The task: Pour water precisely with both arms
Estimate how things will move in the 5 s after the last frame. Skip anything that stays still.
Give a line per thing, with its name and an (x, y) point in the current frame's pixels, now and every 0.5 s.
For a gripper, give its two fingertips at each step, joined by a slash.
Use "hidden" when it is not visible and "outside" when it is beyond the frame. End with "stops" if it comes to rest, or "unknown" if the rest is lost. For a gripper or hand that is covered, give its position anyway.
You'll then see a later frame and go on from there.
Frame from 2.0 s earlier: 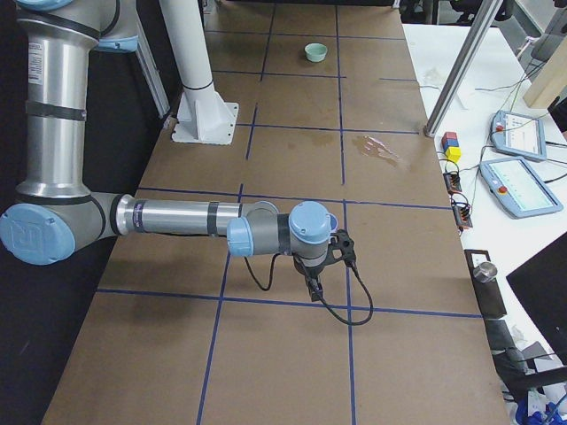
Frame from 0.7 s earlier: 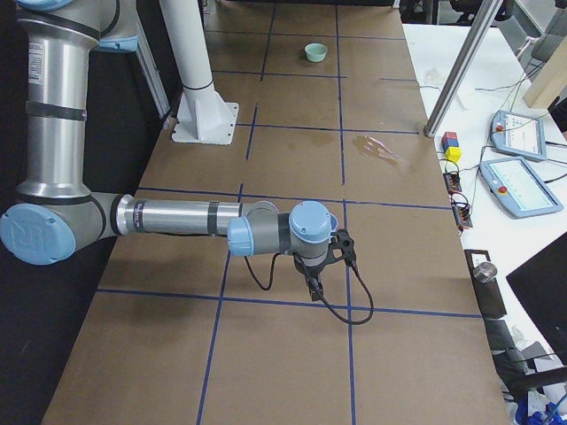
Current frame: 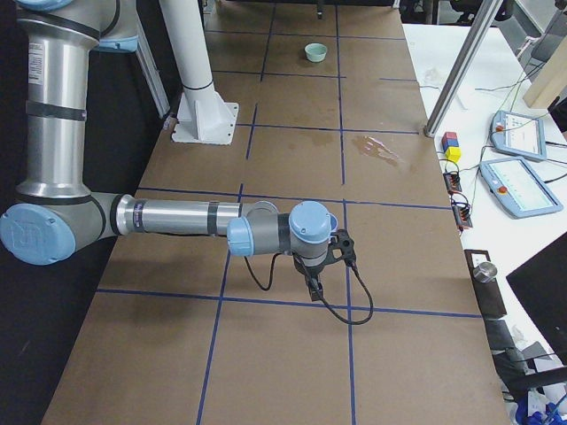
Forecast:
light green bowl: (315, 52) (315, 52) (315, 52) (315, 52) (315, 53) (319, 68) (322, 83) (322, 97) (320, 109) (317, 122) (317, 122)
robot's left gripper: (323, 15)/(321, 22) (319, 35)/(319, 41) (316, 45)/(316, 52) (316, 50)/(316, 53) (317, 52)/(317, 52) (325, 53)/(325, 53) (324, 74)/(324, 74) (319, 102)/(319, 102) (316, 115)/(316, 115) (316, 119)/(316, 119) (317, 114)/(318, 120)

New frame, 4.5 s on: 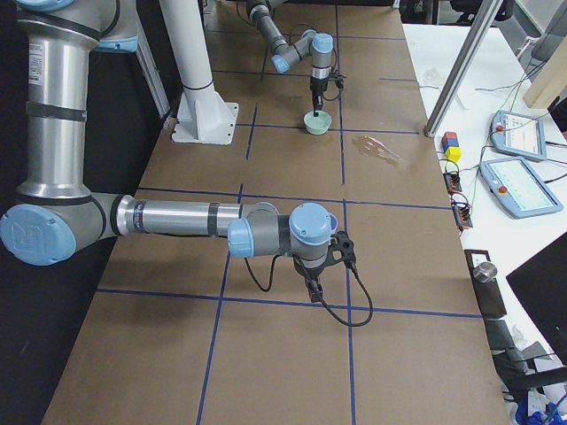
robot's left gripper: (316, 119)/(316, 119) (317, 114)/(318, 119) (318, 92)/(321, 101) (318, 75)/(318, 84) stops
robot's right gripper: (305, 265)/(314, 295) (308, 261)/(316, 291) (314, 248)/(323, 277) (321, 222)/(330, 249) (320, 186)/(325, 212) (308, 199)/(313, 223) (303, 212)/(307, 235) (305, 226)/(308, 248) (313, 227)/(316, 248) (317, 225)/(320, 245) (323, 222)/(327, 242)

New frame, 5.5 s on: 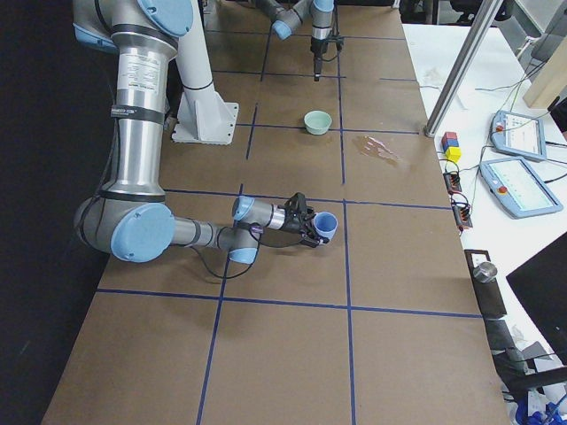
light blue cup: (325, 228) (326, 225) (327, 226) (329, 220) (334, 201) (338, 175) (340, 145) (338, 130) (332, 123) (327, 115) (327, 112)
robot's right gripper: (325, 221)/(329, 241) (327, 219)/(331, 239) (329, 225)/(332, 241) (332, 222)/(336, 239) (337, 204)/(343, 217) (344, 174)/(351, 184) (345, 145)/(352, 153) (336, 124)/(343, 128) (329, 122)/(335, 122) (329, 123)/(334, 118) (329, 119)/(334, 109)

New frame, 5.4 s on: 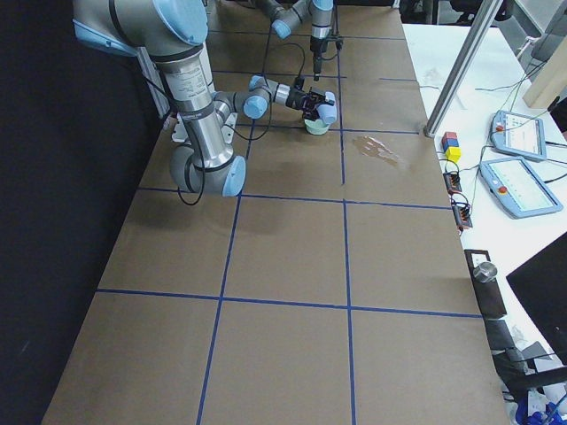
light blue cup: (327, 109) (327, 108) (327, 108) (327, 108) (327, 107) (327, 107) (327, 106) (326, 104) (325, 102) (326, 110) (327, 124)
robot's right gripper: (330, 118)/(335, 105) (330, 118)/(336, 103) (330, 118)/(336, 102) (330, 117)/(336, 101) (331, 117)/(336, 100) (331, 117)/(336, 100) (331, 116)/(336, 99) (331, 111)/(337, 97) (329, 107)/(334, 104) (327, 99)/(330, 108) (329, 107)/(330, 119)

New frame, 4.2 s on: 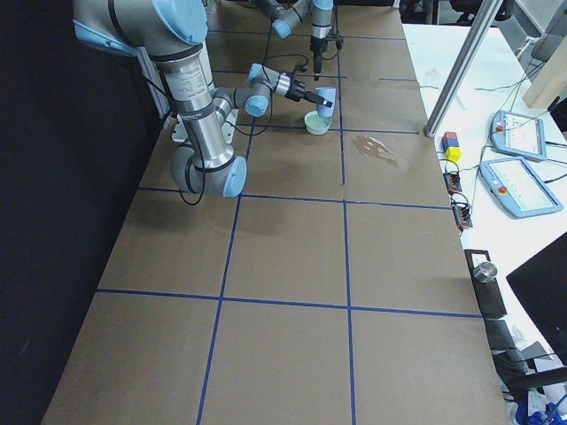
light blue cup: (325, 101) (326, 115) (327, 129) (328, 149) (328, 182) (328, 215) (327, 219) (326, 222) stops
robot's right gripper: (328, 105)/(333, 106) (327, 100)/(329, 111) (330, 116)/(331, 128) (331, 153)/(333, 167) (331, 194)/(334, 209) (330, 214)/(334, 230) (329, 221)/(333, 237) (328, 220)/(332, 239) (327, 218)/(331, 238) (317, 217)/(321, 239) (302, 216)/(308, 238)

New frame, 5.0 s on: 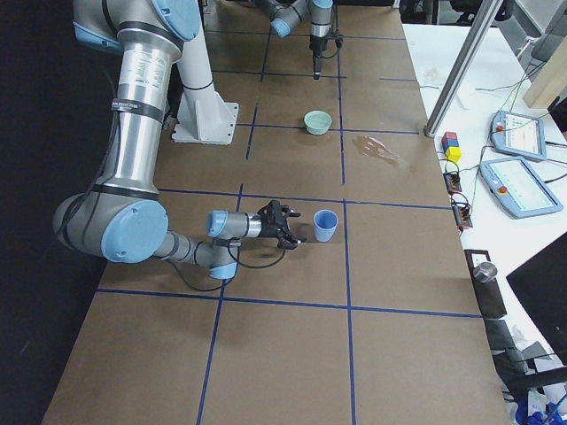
robot's left gripper: (316, 74)/(317, 83) (316, 75)/(317, 83) (315, 75)/(317, 83) (315, 76)/(316, 84) (315, 78)/(316, 86) (314, 85)/(316, 92) (315, 96)/(318, 104) (315, 111)/(318, 119) (312, 116)/(315, 124) (312, 122)/(313, 123) (315, 120)/(315, 120)
robot's right gripper: (302, 216)/(307, 239) (290, 222)/(297, 246) (297, 232)/(303, 257) (316, 245)/(322, 272) (330, 252)/(336, 281) (327, 242)/(335, 271) (309, 251)/(319, 282) (300, 258)/(309, 289) stops

